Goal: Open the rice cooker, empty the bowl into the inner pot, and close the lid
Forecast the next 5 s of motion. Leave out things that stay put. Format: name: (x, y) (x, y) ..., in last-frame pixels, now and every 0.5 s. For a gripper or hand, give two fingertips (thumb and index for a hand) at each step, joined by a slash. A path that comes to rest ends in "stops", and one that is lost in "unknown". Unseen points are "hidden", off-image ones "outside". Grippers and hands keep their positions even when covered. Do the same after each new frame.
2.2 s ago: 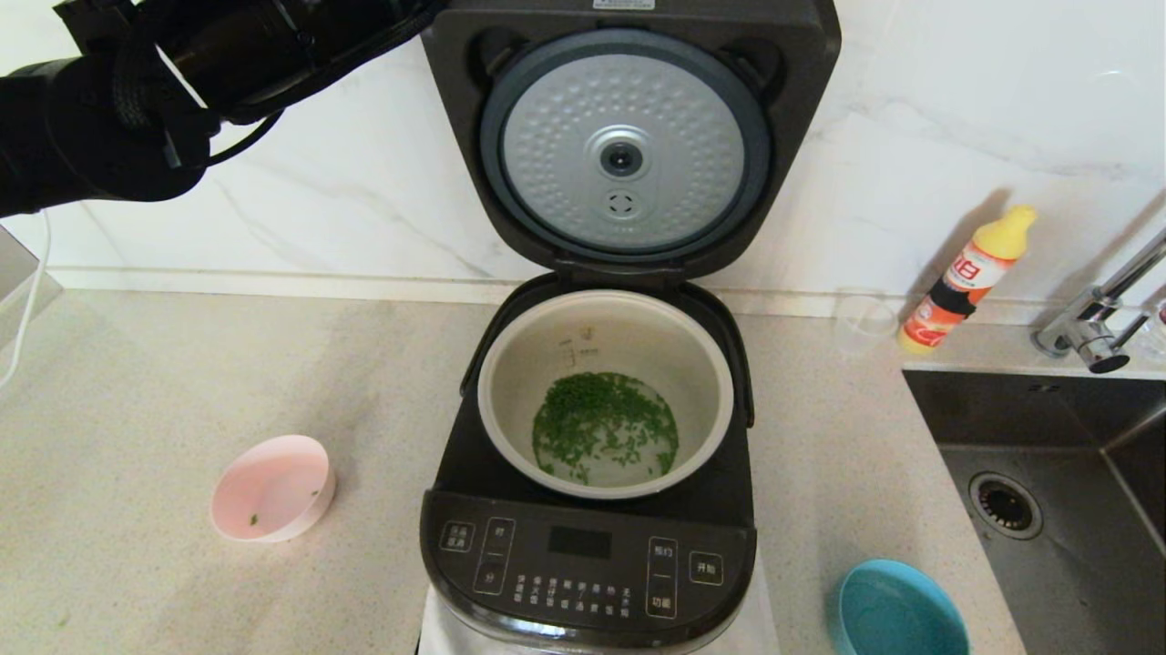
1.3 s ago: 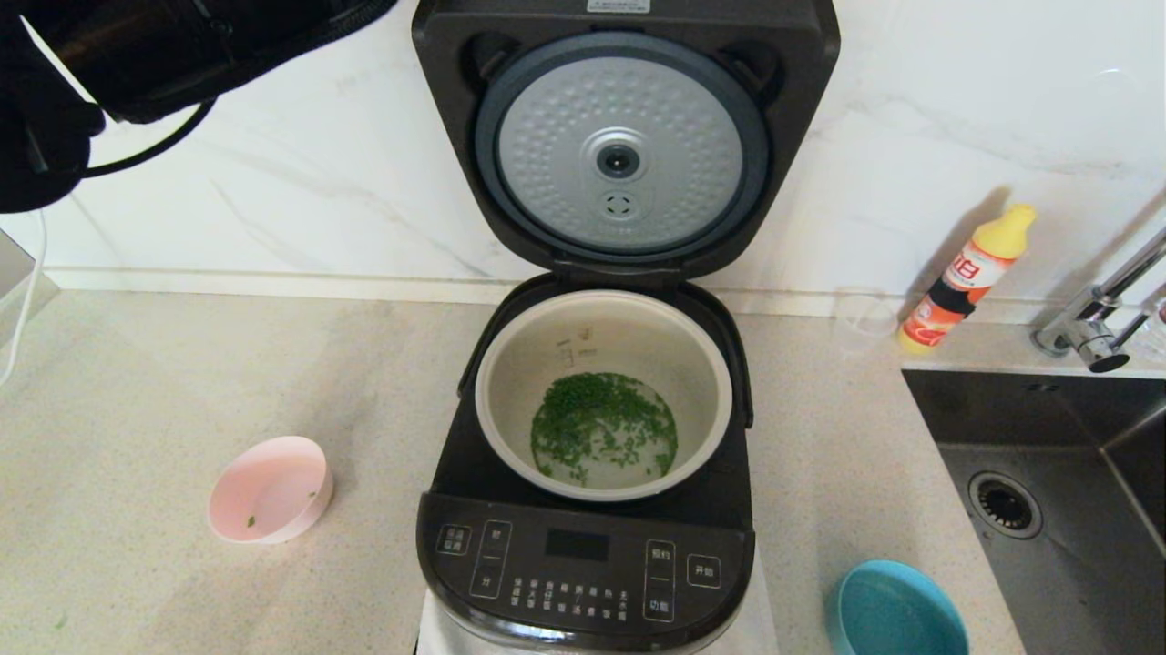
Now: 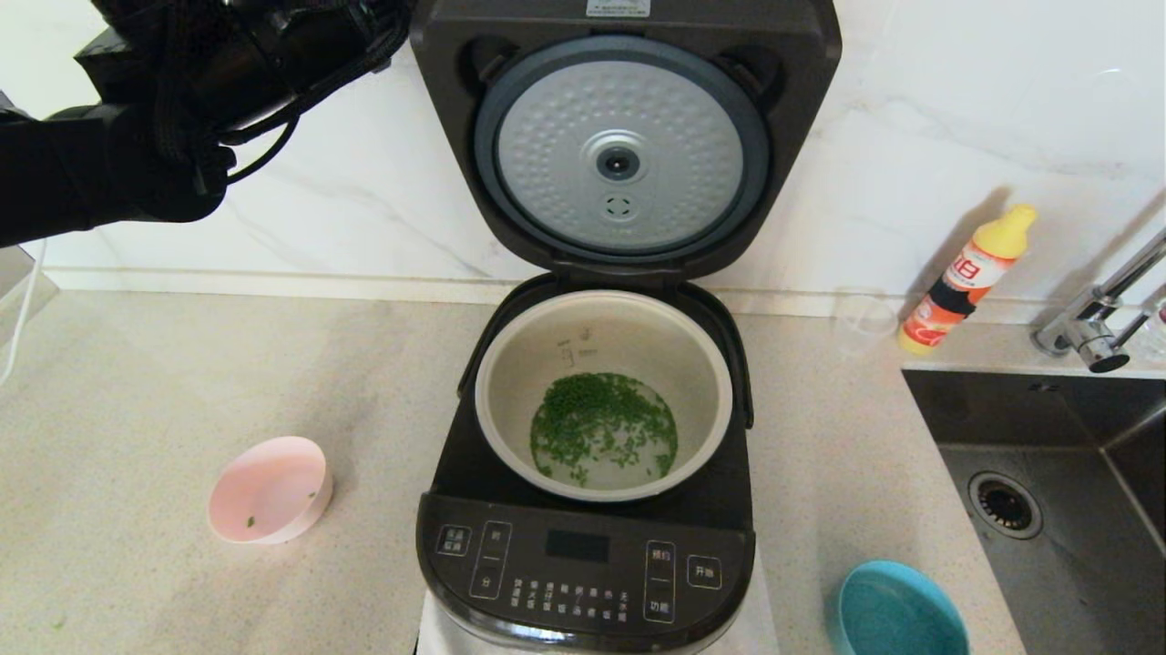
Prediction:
dark rice cooker lid: (623, 135) (623, 135) (623, 135) (623, 135) (622, 139) (617, 169) (612, 200) (605, 282) (598, 364) (595, 391) (594, 395)
robot's left gripper: outside outside (453, 54)/(453, 54) (433, 25)/(433, 24) (453, 11)/(452, 10) (441, 53)/(440, 52) (448, 152)/(447, 151) (474, 250)/(473, 250) (475, 367)/(475, 367) (490, 456)/(490, 456) (497, 481)/(497, 481)

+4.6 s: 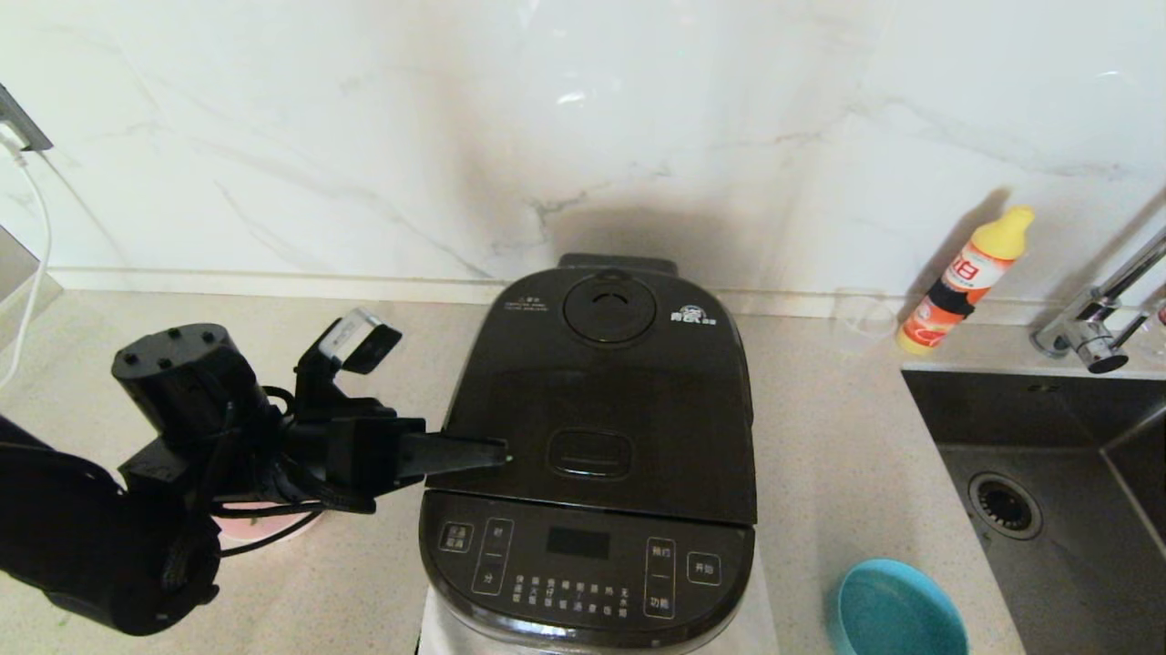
white cloth: hidden hidden hidden (1140, 531) (1102, 568) (1084, 585) (1078, 592) stops
human hand: outside outside outside (1117, 526)/(1093, 555) (1051, 545)/(1033, 573) outside outside outside outside outside outside
robot's left gripper: (493, 466)/(492, 467) (496, 474)/(496, 474) (461, 327)/(461, 327) (280, 50)/(278, 48) outside (184, 144)/(184, 142) outside outside outside outside outside

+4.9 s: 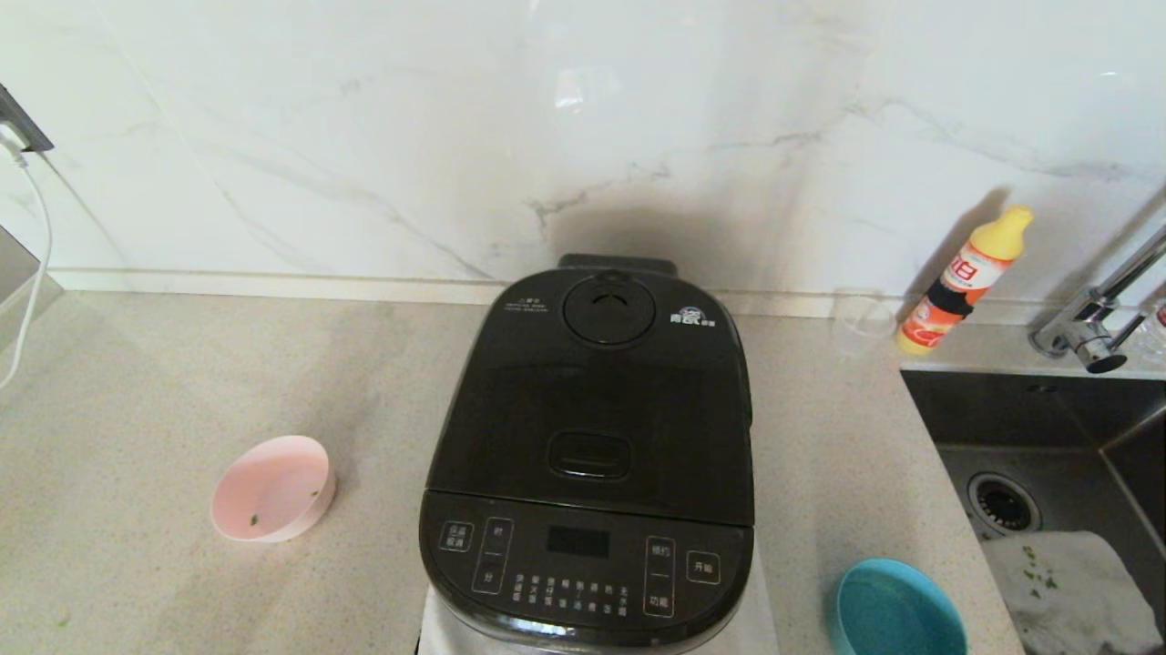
robot's right gripper: outside outside outside (951, 315)/(952, 315) (788, 409)/(789, 409) (771, 479)/(772, 479) (759, 497)/(761, 497) (746, 504)/(748, 504) (741, 503)/(743, 502) (737, 506)/(739, 506) (723, 501)/(725, 500)

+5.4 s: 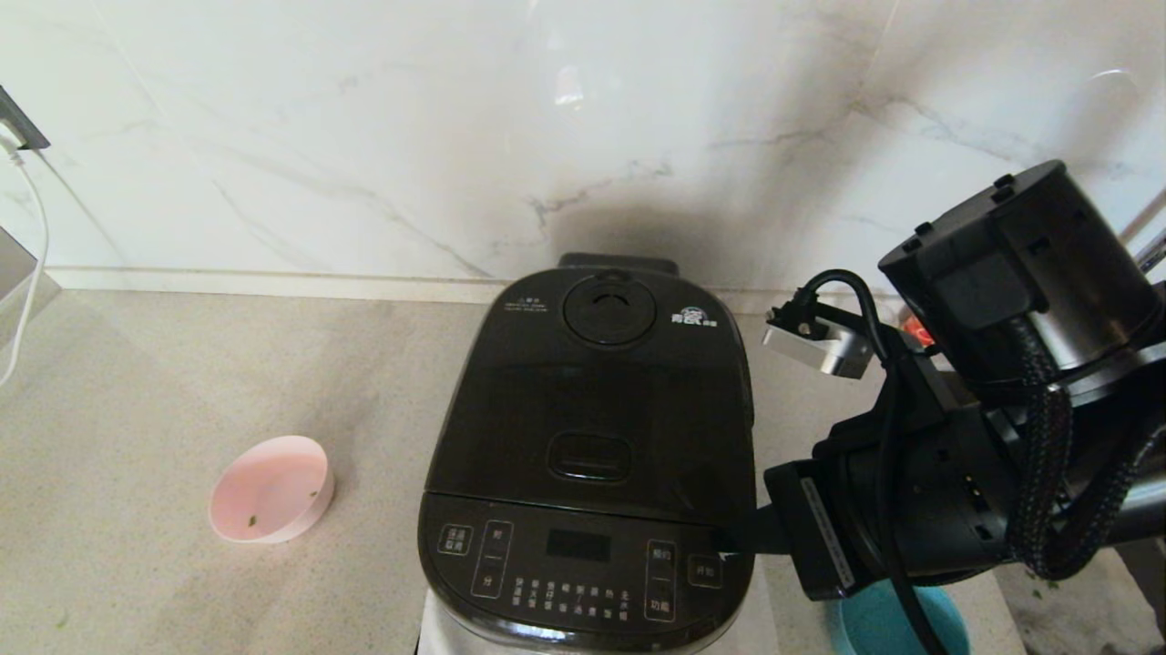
human hand: outside (1095, 653)/(1056, 645) (783, 648)/(740, 600) outside outside outside outside outside outside outside outside
robot's right gripper: (713, 501)/(715, 501) (707, 500)/(709, 500) (705, 500)/(706, 500) (693, 502)/(695, 502) (694, 514)/(695, 514) (691, 519)/(692, 519) (693, 528)/(694, 528) (701, 536)/(703, 535) (709, 545)/(711, 544) (709, 546)/(711, 546) (702, 530)/(703, 530)

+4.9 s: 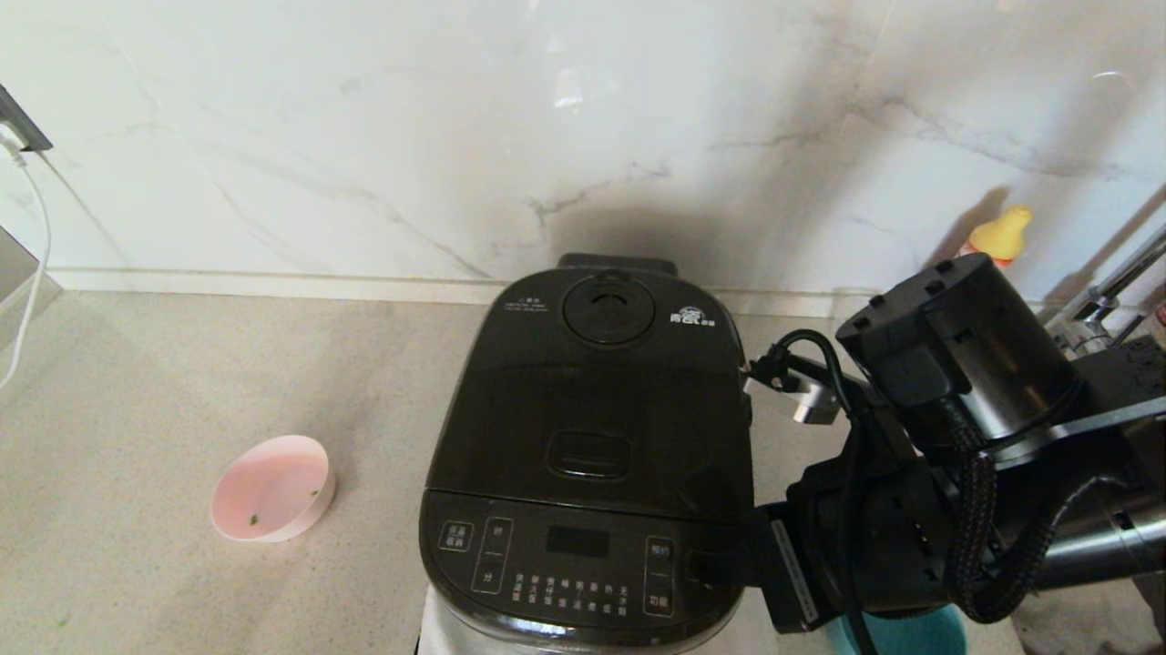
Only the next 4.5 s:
robot's right gripper: (705, 537)/(707, 537) (698, 531)/(700, 530) (698, 537)/(699, 537) (699, 536)/(701, 536) (716, 481)/(718, 481) (850, 335)/(852, 335) outside outside outside outside

